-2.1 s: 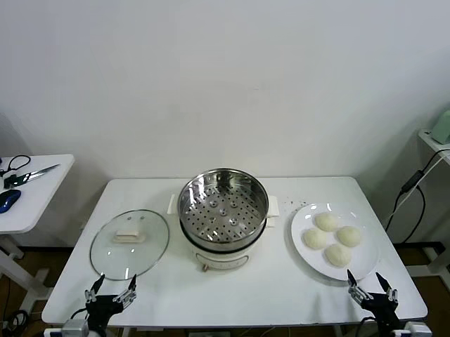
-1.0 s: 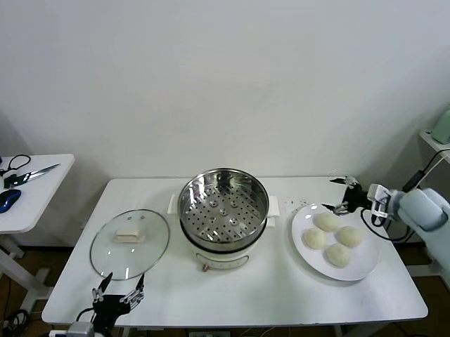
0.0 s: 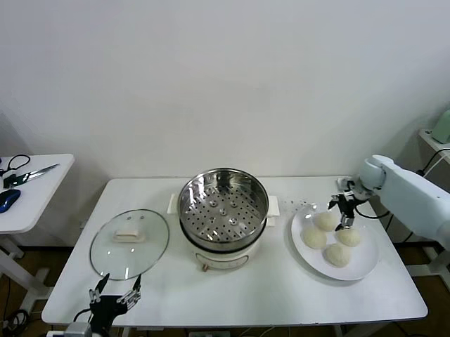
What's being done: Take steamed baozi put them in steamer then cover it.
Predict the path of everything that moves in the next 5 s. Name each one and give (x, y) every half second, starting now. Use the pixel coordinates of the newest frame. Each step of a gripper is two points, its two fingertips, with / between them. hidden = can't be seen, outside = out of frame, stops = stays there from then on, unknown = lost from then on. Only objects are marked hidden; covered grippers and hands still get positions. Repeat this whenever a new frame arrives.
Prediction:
white baozi: (326, 221) (325, 220) (308, 208) (267, 178) (234, 184) (224, 193) stops
robot's right gripper: (330, 221)/(335, 242) (328, 223)/(331, 238) (312, 185)/(318, 199) (244, 170)/(261, 180) (222, 193)/(239, 196) (215, 199)/(234, 202) (219, 178)/(245, 185) (304, 178)/(321, 200) (329, 223)/(335, 247) (324, 232)/(328, 256) (317, 237)/(318, 257)

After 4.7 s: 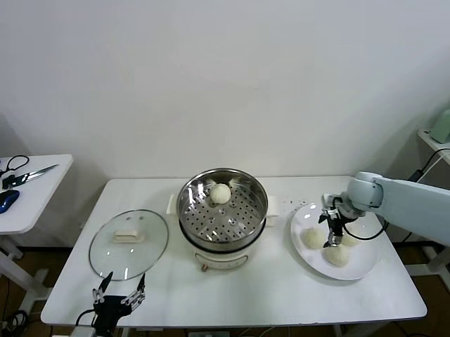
white baozi: (314, 238) (314, 233) (306, 216) (261, 169) (214, 190) (199, 207) (196, 211) stops
robot's right gripper: (321, 234)/(324, 257) (316, 239)/(317, 255) (306, 192)/(307, 208) (239, 173)/(241, 191) (207, 199)/(209, 216) (200, 207)/(202, 227) (225, 188)/(229, 212) (316, 202)/(322, 227) (343, 237)/(349, 262) (341, 250)/(345, 274) (338, 253)/(342, 272)

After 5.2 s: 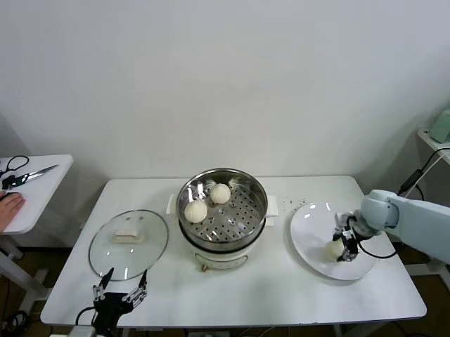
white baozi: (335, 250) (298, 182) (236, 204) (223, 225) (222, 227) stops
white baozi: hidden (349, 236) (349, 236) (349, 236) (349, 236) (349, 236) (349, 236) (349, 236) (348, 236) (337, 222) (314, 188)
robot's right gripper: (334, 237)/(338, 256) (271, 178)/(287, 194) (222, 213)/(245, 219) (214, 233)/(235, 234) (210, 229)/(238, 233) (275, 182)/(298, 199) (344, 205)/(357, 228) (355, 225)/(362, 248) (352, 233)/(358, 255) (352, 235)/(355, 252) (323, 186)/(327, 204)

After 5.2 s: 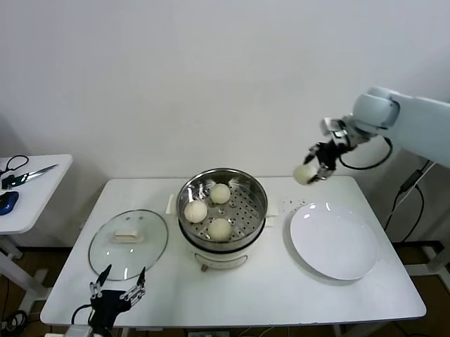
white baozi: (304, 174) (250, 183) (243, 205) (243, 210) stops
robot's left gripper: (115, 278)/(148, 279) (113, 276)/(146, 277) (111, 276)/(144, 278) (110, 276)/(143, 278) (109, 273)/(142, 274) (101, 260)/(134, 260) (80, 247)/(117, 251) (79, 241)/(108, 252) (102, 248)/(116, 261) (113, 238)/(121, 252) (114, 232)/(121, 245)
robot's right gripper: (296, 169)/(300, 188) (250, 185)/(257, 204) (246, 205)/(252, 222) (242, 199)/(250, 222) (245, 149)/(238, 173) (301, 141)/(280, 157) (331, 193)/(307, 200) (348, 236)/(324, 239) (349, 250)/(324, 252) (355, 258)/(328, 259) (355, 264)/(329, 264)

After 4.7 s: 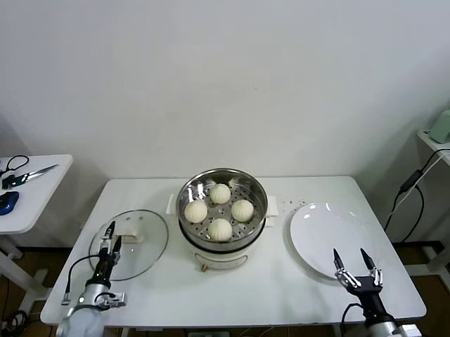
glass lid with white handle: (129, 244) (130, 243) (128, 241) (120, 233) (111, 203) (155, 192) (207, 194) (229, 199) (230, 204) (224, 205) (223, 205)
robot's left gripper: (114, 234)/(121, 247) (117, 233)/(122, 245) (121, 237)/(123, 240) (113, 228)/(113, 230) (89, 195)/(91, 197) (139, 179)/(141, 181) (193, 181)/(194, 183) (217, 185)/(218, 187) (222, 190)/(222, 192) (219, 193)/(219, 195) (216, 194)/(216, 196)

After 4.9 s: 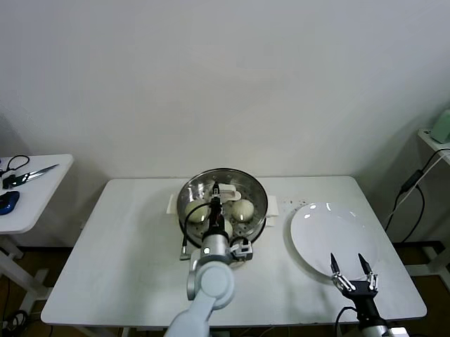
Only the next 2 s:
robot's left gripper: (217, 194)/(217, 196) (217, 193)/(217, 199) (216, 190)/(221, 208) (184, 190)/(204, 208) (123, 232)/(155, 239)

